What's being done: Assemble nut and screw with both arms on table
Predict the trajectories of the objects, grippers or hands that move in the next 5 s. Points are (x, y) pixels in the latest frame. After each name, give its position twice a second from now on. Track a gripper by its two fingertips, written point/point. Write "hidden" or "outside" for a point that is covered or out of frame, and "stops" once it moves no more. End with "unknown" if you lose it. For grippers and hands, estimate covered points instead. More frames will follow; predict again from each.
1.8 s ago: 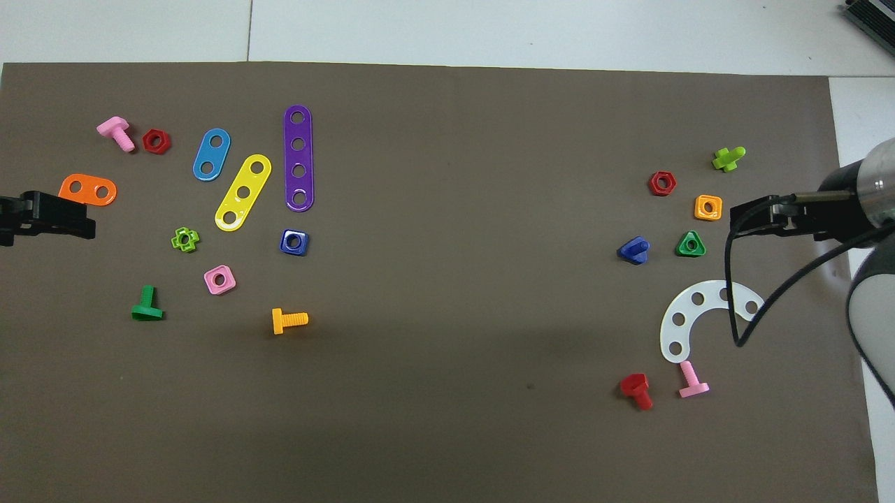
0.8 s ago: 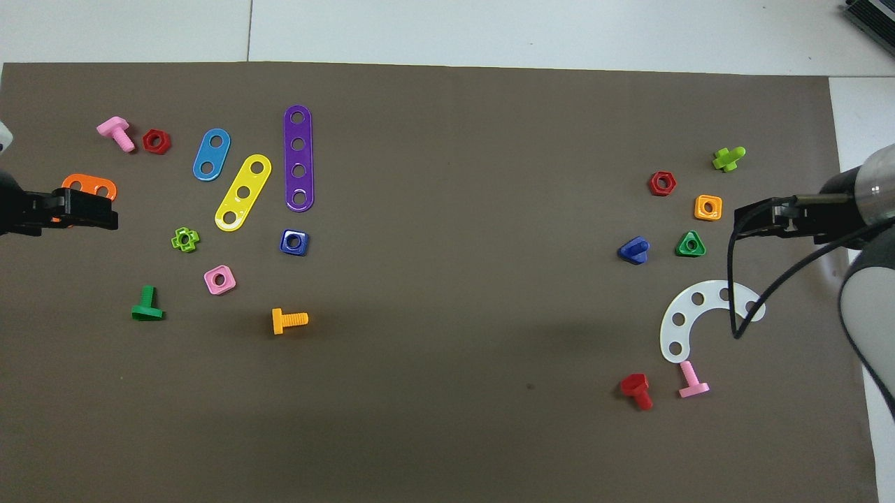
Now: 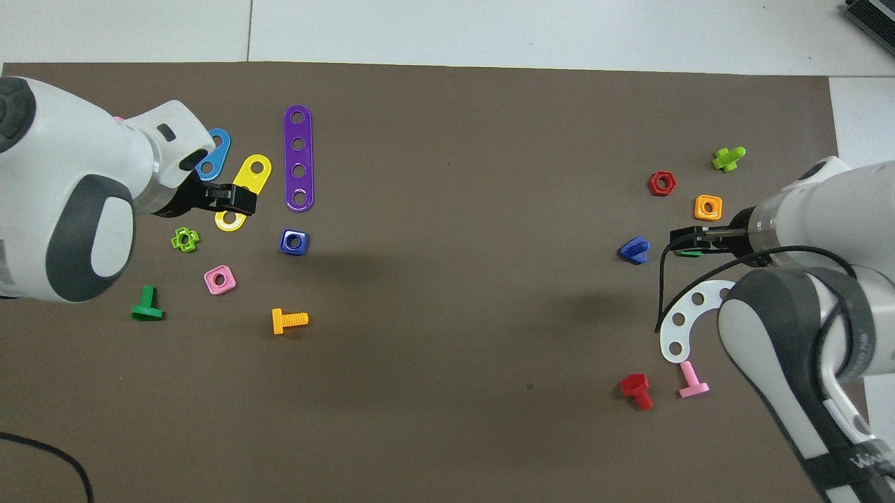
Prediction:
blue square nut: (294, 242) (294, 242) (294, 242) (294, 242) (296, 243) (298, 243) (301, 243) (301, 238) (326, 229) (368, 228) hidden
blue triangle-head screw: (633, 250) (633, 250) (633, 250) (630, 250) (573, 251) hidden hidden (461, 263) stops
robot's left gripper: (245, 204)/(188, 200) (286, 231)/(237, 221) (305, 237)/(261, 223) (311, 240)/(269, 226) (316, 252)/(277, 238) (315, 253)/(281, 241) (312, 253)/(284, 243) (308, 251)/(286, 243) (322, 234)/(298, 229) (415, 241)/(390, 242) (466, 259)/(440, 261)
robot's right gripper: (739, 246)/(679, 244) (682, 244)/(631, 244) (663, 247)/(620, 247) (641, 248)/(631, 249) (585, 240)/(575, 239) (499, 262)/(488, 261) (473, 262)/(456, 259) (547, 227)/(495, 216) (692, 204)/(630, 195) (804, 213)/(732, 205) (844, 219)/(764, 214)

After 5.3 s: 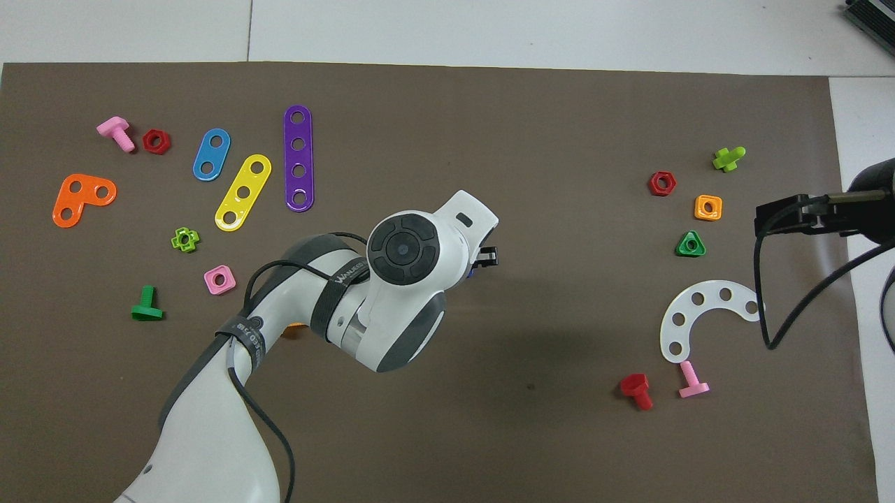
robot's right gripper: (841, 228)/(761, 228) (837, 235)/(758, 239) (837, 234)/(759, 240) (838, 230)/(759, 236) (841, 229)/(761, 235) (838, 233)/(759, 239) (833, 235)/(755, 240) stops

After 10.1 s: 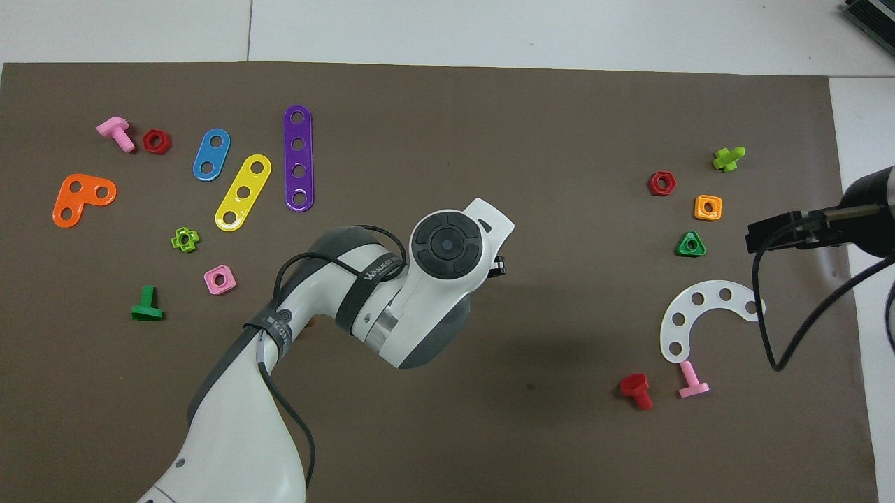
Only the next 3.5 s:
robot's left gripper: (473, 270)/(448, 273) (478, 267)/(453, 271) (474, 273)/(449, 277) (468, 282)/(445, 286) (482, 255)/(433, 265) (288, 205)/(220, 218) (147, 217)/(73, 221) (128, 214)/(50, 215)

